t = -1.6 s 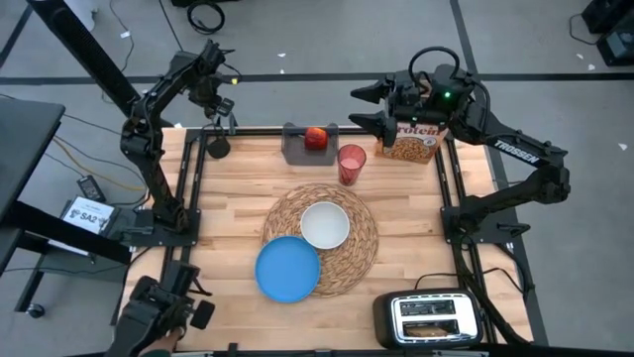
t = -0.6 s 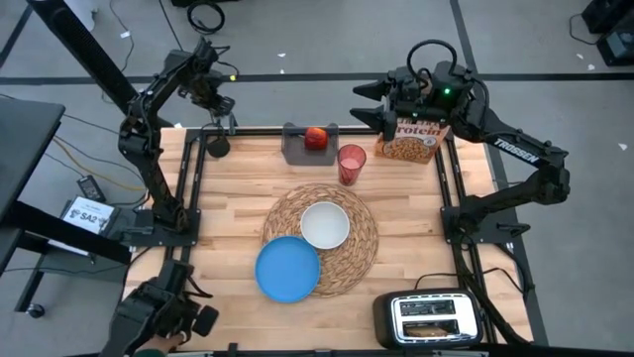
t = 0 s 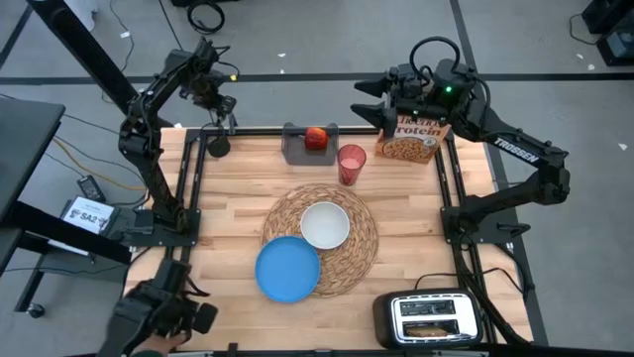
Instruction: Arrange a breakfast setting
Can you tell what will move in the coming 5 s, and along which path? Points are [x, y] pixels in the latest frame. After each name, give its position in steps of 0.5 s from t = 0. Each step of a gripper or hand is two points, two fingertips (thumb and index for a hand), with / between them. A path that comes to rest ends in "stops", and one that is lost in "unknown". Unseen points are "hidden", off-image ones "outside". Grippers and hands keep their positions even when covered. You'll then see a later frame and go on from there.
metal spoon: [219, 132] [219, 132] [219, 132] [219, 132] [219, 132] [219, 132] [218, 131] [218, 129] [217, 128] [232, 134] [241, 152]
human hand: [185, 336]/[177, 325] outside outside outside outside [251, 335]/[238, 329] outside outside outside outside outside
robot's left gripper: [213, 111]/[219, 113] [212, 102]/[220, 102] [228, 102]/[235, 99] [223, 109]/[231, 107] [218, 109]/[230, 105] [217, 111]/[226, 107] [215, 109]/[217, 108] [213, 110]/[213, 109] [210, 100]/[211, 100] [235, 83]/[236, 83] [276, 130]/[276, 132]
robot's right gripper: [350, 105]/[353, 85] [352, 97]/[356, 76] [352, 98]/[356, 79] [351, 104]/[356, 88] [348, 114]/[352, 93] [348, 114]/[352, 92] [349, 110]/[353, 89] [352, 105]/[357, 84] [355, 107]/[359, 85] [353, 123]/[354, 96] [344, 182]/[335, 154]

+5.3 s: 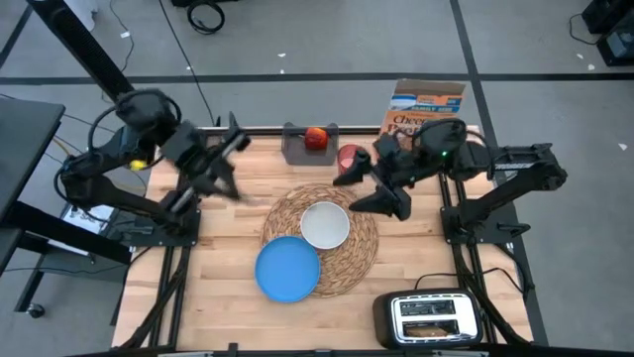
metal spoon: [234, 193] [250, 207] [272, 204] [294, 197] [313, 211] [317, 239] [315, 246] [318, 239] [320, 236] [319, 238] [318, 232]
robot's left gripper: [241, 200]/[240, 201] [243, 220]/[242, 221] [285, 164]/[285, 165] [276, 193]/[276, 194] [292, 247]/[291, 248] [290, 272]/[290, 272] [287, 278]/[287, 278] [291, 271]/[291, 271] [296, 265]/[295, 265] stops
robot's right gripper: [347, 208]/[331, 186] [316, 190]/[311, 202] [295, 162]/[291, 174] [335, 184]/[331, 177] [341, 209]/[337, 195] [343, 232]/[340, 222] [343, 222]/[341, 213] [339, 224]/[338, 219] stops

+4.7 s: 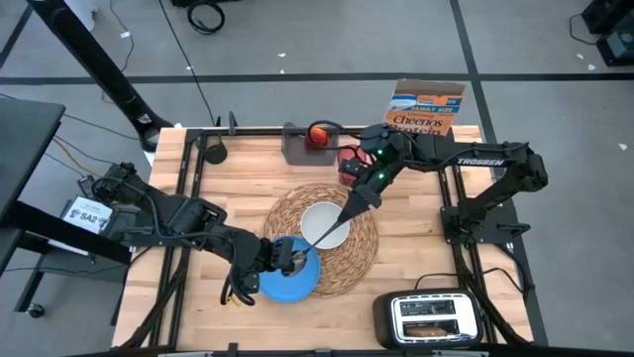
metal spoon: [319, 239] [318, 228] [317, 217] [350, 202] [386, 200] [384, 212] [367, 224] [359, 227] stops
robot's left gripper: [296, 265]/[295, 265] [300, 263]/[293, 265] [275, 238]/[262, 251] [231, 184]/[230, 204] [218, 166]/[221, 180] [218, 167]/[221, 180] [220, 167]/[224, 180] [220, 167]/[224, 181] [220, 168]/[223, 181] [219, 164]/[223, 178] [219, 163]/[224, 176]
robot's right gripper: [338, 221]/[338, 220] [336, 220]/[336, 220] [338, 213]/[338, 213] [371, 193]/[372, 193] [401, 203]/[401, 203] [394, 214]/[395, 214] [375, 224]/[376, 224] [367, 223]/[368, 223] [373, 239]/[374, 239] [367, 245]/[367, 245] [366, 247]/[367, 247]

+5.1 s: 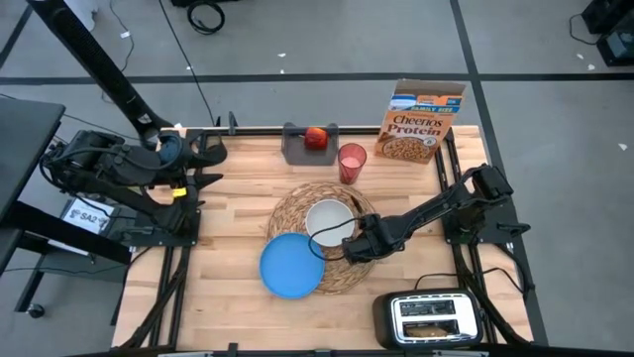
robot's left gripper: [219, 163]/[224, 176] [219, 162]/[223, 176] [228, 160]/[232, 174] [230, 160]/[234, 174] [230, 160]/[233, 174] [230, 160]/[233, 174] [232, 163]/[235, 177] [253, 208]/[253, 222] [272, 259]/[272, 274] [288, 268]/[289, 283] [289, 261]/[291, 275]
robot's right gripper: [367, 249]/[368, 249] [365, 251]/[373, 249] [368, 210]/[378, 206] [362, 198]/[370, 193] [359, 200]/[367, 194] [359, 207]/[367, 201] [363, 199]/[371, 192] [362, 250]/[364, 236] [413, 325]/[410, 305] [438, 344]/[431, 323] [430, 336]/[426, 323]

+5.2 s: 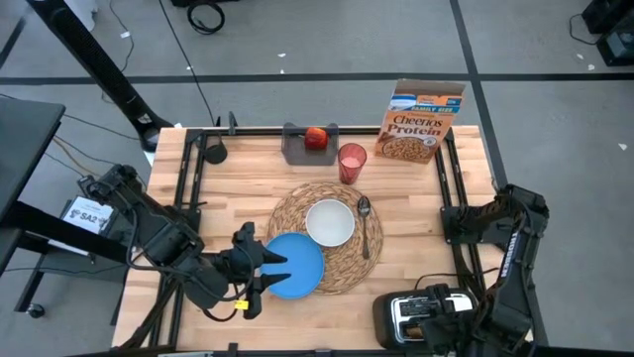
slice of toast: [426, 331] [430, 324] [382, 277] [312, 267] [290, 265] [287, 266] [289, 270] stops
human hand: outside outside outside outside outside outside outside outside [248, 352]/[252, 338] outside [268, 324]/[275, 307]
robot's left gripper: [289, 260]/[291, 274] [276, 256]/[277, 271] [269, 241]/[270, 255] [233, 221]/[236, 233] [230, 219]/[233, 230] [229, 218]/[232, 230] [244, 186]/[249, 196] [285, 144]/[289, 159] [297, 128]/[297, 141] [301, 131]/[301, 142] [302, 130]/[303, 141]
robot's right gripper: [429, 333]/[427, 325] [440, 321]/[439, 320] [407, 270]/[406, 269] [313, 273]/[313, 272] [289, 268]/[288, 267] [298, 280]/[294, 274] [310, 273]/[304, 259] [337, 212]/[341, 192] [367, 165]/[373, 145] [372, 132]/[379, 113] [358, 125]/[365, 108]

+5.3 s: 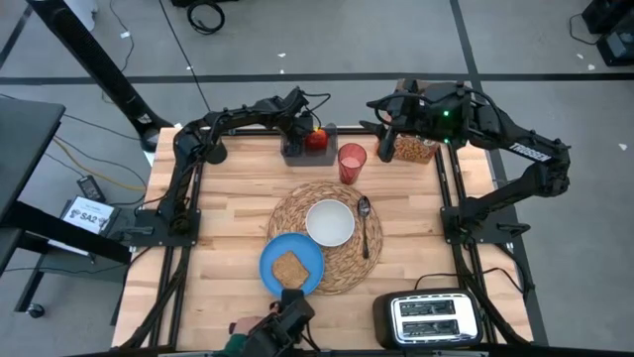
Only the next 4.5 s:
red apple: [316, 139] [316, 138] [315, 133] [298, 159] [304, 179] [294, 206] [293, 206] [297, 201] [303, 197] [316, 191]
human hand: [268, 323]/[275, 307] [268, 327]/[275, 312] [267, 345]/[273, 333] outside outside outside outside outside outside outside
robot's left gripper: [302, 133]/[302, 141] [301, 137]/[301, 139] [302, 132]/[302, 133] [283, 160]/[283, 161] [288, 181]/[288, 182] [278, 204]/[278, 205] [278, 206]/[278, 207] [281, 203]/[282, 207] [284, 199]/[285, 206] [304, 181]/[307, 187]
robot's right gripper: [358, 122]/[365, 105] [359, 119]/[366, 103] [359, 118]/[366, 101] [358, 138]/[363, 120] [351, 163]/[355, 145] [344, 201]/[347, 184] [339, 221]/[342, 203] [338, 223]/[340, 204] [338, 221]/[340, 203] [343, 218]/[346, 200]

